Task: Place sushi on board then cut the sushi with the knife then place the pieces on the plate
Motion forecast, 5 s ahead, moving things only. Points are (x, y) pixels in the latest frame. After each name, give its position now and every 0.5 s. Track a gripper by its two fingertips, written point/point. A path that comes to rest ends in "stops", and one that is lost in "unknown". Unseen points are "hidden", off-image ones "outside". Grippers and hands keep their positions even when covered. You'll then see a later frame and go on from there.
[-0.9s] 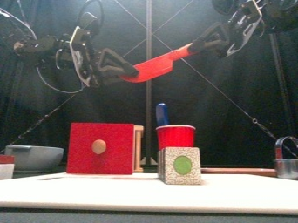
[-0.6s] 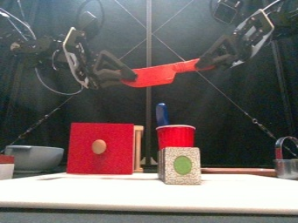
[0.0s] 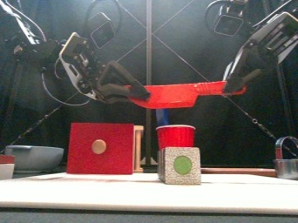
red plastic knife: (179, 95) (190, 123) (189, 129) (188, 132) (188, 139) (190, 150) (189, 156) (183, 158) (181, 140) (185, 117) (184, 130)
toy sushi piece with green dot: (182, 166) (182, 166) (182, 166) (183, 166) (183, 166) (183, 166) (184, 166) (190, 167) stops
toy sushi piece: (179, 165) (179, 165) (179, 165) (180, 165) (180, 165) (180, 165) (180, 165) (184, 166) stops
left gripper: (149, 96)/(146, 94) (156, 123)/(152, 120) (156, 134)/(152, 130) (155, 139)/(151, 136) (152, 144)/(148, 141) (152, 151)/(148, 147) (149, 160)/(146, 155) (144, 169)/(141, 164) (144, 154)/(142, 149) (146, 131)/(144, 127) (142, 144)/(140, 139)
right gripper: (227, 90)/(224, 88) (242, 126)/(237, 121) (242, 129)/(237, 124) (242, 129)/(236, 125) (243, 140)/(236, 135) (246, 158)/(239, 151) (246, 163)/(238, 157) (243, 158)/(235, 152) (239, 134)/(232, 128) (250, 110)/(241, 106) (255, 126)/(245, 121)

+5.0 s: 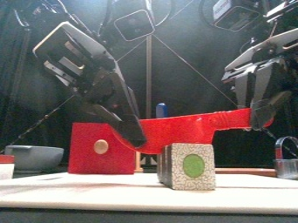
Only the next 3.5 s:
red plastic knife: (184, 131) (185, 159) (183, 149) (187, 118) (193, 133) (195, 152) (197, 123) (215, 97)
left gripper: (142, 145)/(140, 140) (137, 173)/(136, 168) (138, 163)/(137, 158) (145, 132)/(143, 128) (146, 148)/(144, 143) (144, 168)/(142, 162) (146, 135)/(146, 130) (153, 101)/(161, 99)
right gripper: (255, 128)/(245, 122) (256, 159)/(245, 153) (250, 146)/(240, 141) (262, 113)/(250, 109) (270, 130)/(257, 125) (274, 151)/(259, 145) (269, 123)/(256, 118) (272, 99)/(262, 96)

